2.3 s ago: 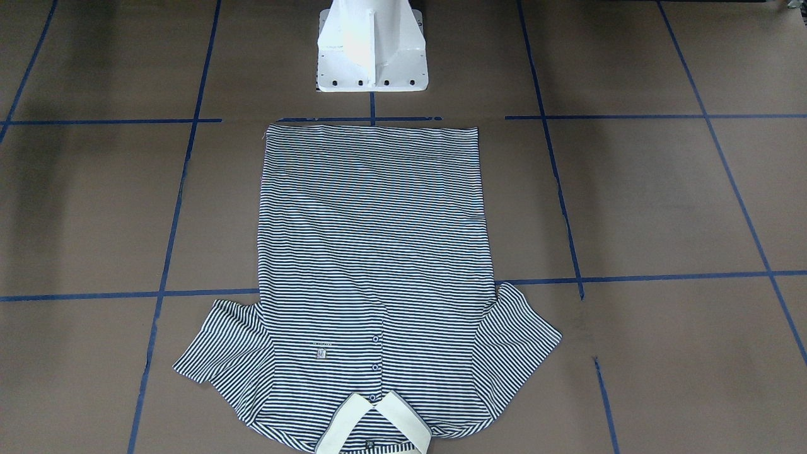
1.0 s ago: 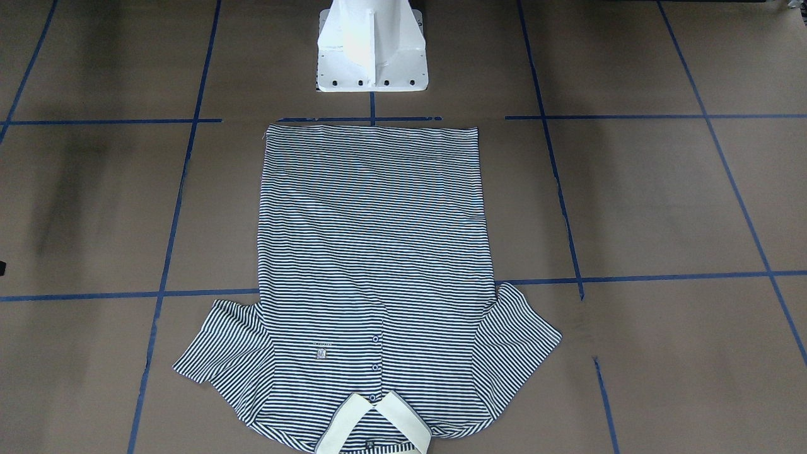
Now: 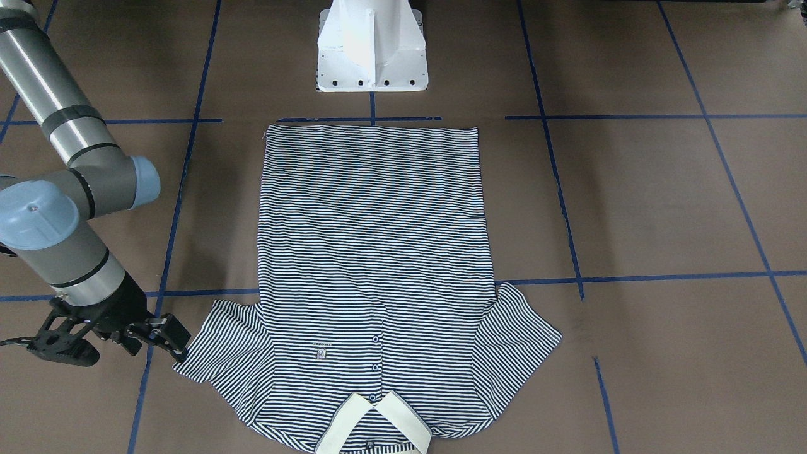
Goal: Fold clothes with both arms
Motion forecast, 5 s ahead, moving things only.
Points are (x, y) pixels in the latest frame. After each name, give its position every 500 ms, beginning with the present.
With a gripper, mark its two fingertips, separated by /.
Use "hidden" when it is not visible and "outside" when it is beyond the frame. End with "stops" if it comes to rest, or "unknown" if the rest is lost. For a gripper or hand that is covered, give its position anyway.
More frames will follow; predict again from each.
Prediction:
robot's left gripper: outside outside outside outside outside outside outside outside outside (790, 253)/(741, 227) (698, 303)/(651, 287)
robot's right gripper: (179, 358)/(135, 352) (199, 365)/(160, 357) (188, 372)/(156, 364) (192, 369)/(165, 363) (184, 368)/(179, 367) (192, 368)/(192, 368) (265, 351)/(265, 351) (309, 360)/(309, 360) (318, 370)/(299, 365) (296, 328)/(249, 322) (248, 270)/(204, 271)

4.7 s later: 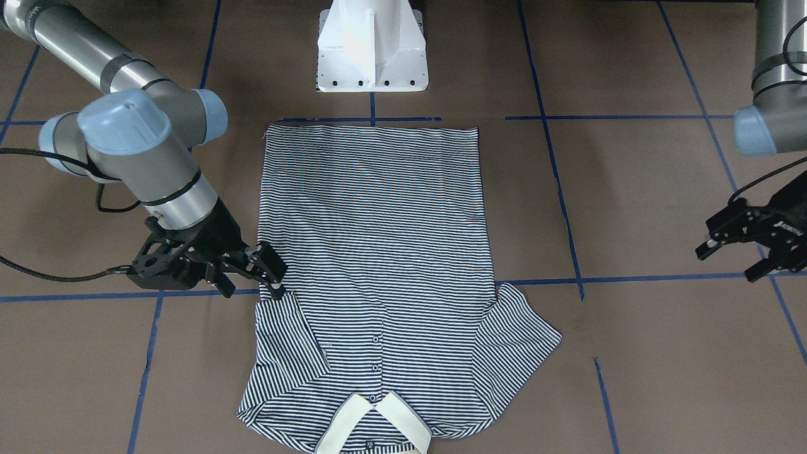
robot's left gripper: (748, 280)/(701, 258) (688, 311)/(639, 296) (662, 331)/(613, 324) (604, 347)/(565, 346) (580, 346)/(550, 346) (574, 344)/(549, 344) (571, 344)/(548, 343) (568, 342)/(546, 341) (553, 342)/(552, 342) (521, 334)/(520, 334) (461, 328)/(460, 328)
robot's right gripper: (280, 297)/(234, 295) (222, 266)/(178, 268) (164, 264)/(122, 266) (144, 260)/(101, 264) stops

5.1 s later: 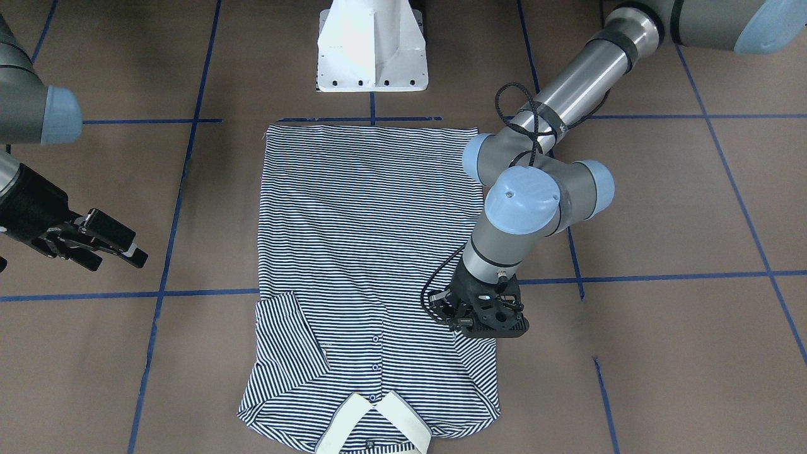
robot's left gripper: (453, 330)/(452, 330) (445, 342)/(444, 342) (445, 349)/(442, 349) (451, 294)/(418, 287) (470, 220)/(441, 208) (477, 221)/(447, 210) stops
robot's right gripper: (143, 263)/(101, 266) (144, 262)/(102, 265) (145, 260)/(103, 265) (191, 242)/(151, 244) (309, 191)/(274, 187) (312, 150)/(279, 140) (297, 142)/(269, 130) (292, 143)/(267, 130) (285, 142)/(260, 130) (281, 139)/(265, 131) (280, 128)/(279, 127)

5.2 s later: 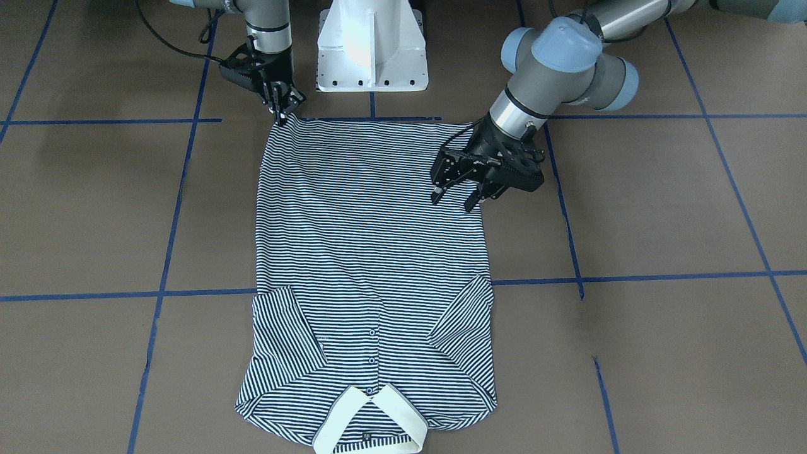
striped polo shirt: (371, 281) (371, 281) (371, 281) (371, 281) (371, 280) (371, 269) (371, 246) (374, 274) (376, 296) (377, 305) (377, 308)
robot's left gripper: (464, 210)/(432, 202) (473, 155)/(445, 153) (482, 138)/(457, 140) (480, 133)/(459, 135) (467, 131)/(466, 131) (461, 104)/(461, 104) (452, 74)/(452, 74) (463, 150)/(463, 150) (499, 248)/(499, 248) (510, 310)/(510, 311) (516, 332)/(515, 332)
robot's right gripper: (283, 125)/(281, 125) (283, 125)/(282, 124) (282, 126)/(281, 125) (282, 126)/(280, 125) (282, 125)/(281, 125) (278, 113)/(277, 113) (264, 79)/(263, 79) (267, 143)/(265, 143) (263, 252)/(261, 251) (261, 333)/(259, 332) (261, 355)/(259, 354)

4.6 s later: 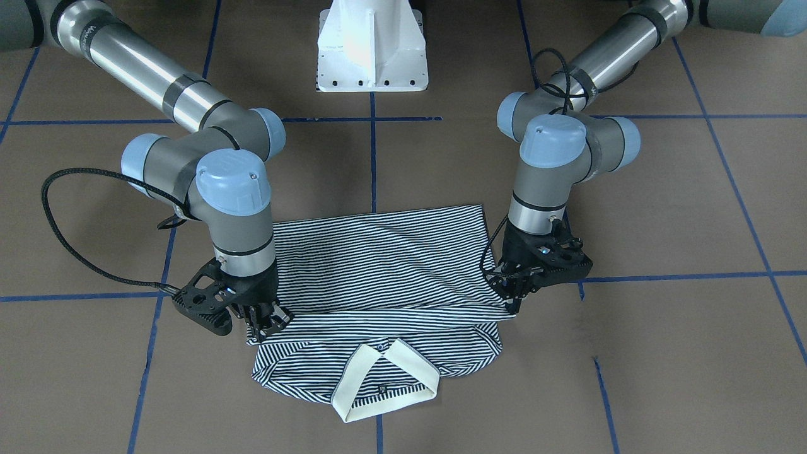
robot's left gripper: (511, 314)/(510, 314) (516, 334)/(516, 334) (512, 342)/(511, 342) (508, 337)/(507, 337) (518, 315)/(517, 315) (520, 327)/(519, 327) (514, 344)/(513, 344) (512, 356)/(511, 356) (513, 356)/(512, 356) (517, 352)/(513, 352) (515, 337)/(510, 337)
robot's right gripper: (262, 337)/(260, 336) (259, 356)/(257, 355) (257, 358)/(255, 357) (262, 339)/(260, 338) (247, 319)/(245, 318) (237, 339)/(235, 338) (244, 356)/(242, 355) (249, 357)/(247, 356) (257, 359)/(251, 355) (273, 356)/(250, 345) (269, 283)/(244, 274)

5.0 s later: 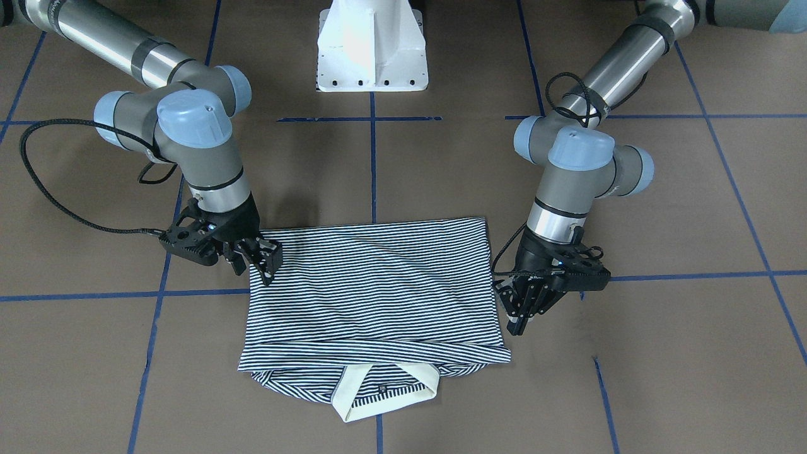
striped polo shirt: (375, 311) (375, 311) (375, 311) (372, 309) (360, 296) (348, 284) (337, 266) (326, 231) (315, 195) (311, 185) (311, 185)
robot's left gripper: (515, 338)/(510, 338) (514, 331)/(509, 331) (515, 330)/(511, 331) (517, 331)/(513, 331) (523, 330)/(518, 330) (524, 329)/(520, 329) (519, 326)/(515, 326) (502, 299)/(496, 298) (477, 242)/(469, 241) (451, 185)/(431, 186) (452, 184)/(430, 186)
robot's right gripper: (270, 286)/(245, 277) (263, 251)/(242, 241) (265, 237)/(244, 227) (264, 236)/(249, 230) (256, 235)/(256, 235) (253, 226)/(253, 226) (242, 153)/(242, 153) (271, 68)/(271, 68) (265, 86)/(250, 82) (248, 146)/(217, 135) (259, 165)/(228, 154)

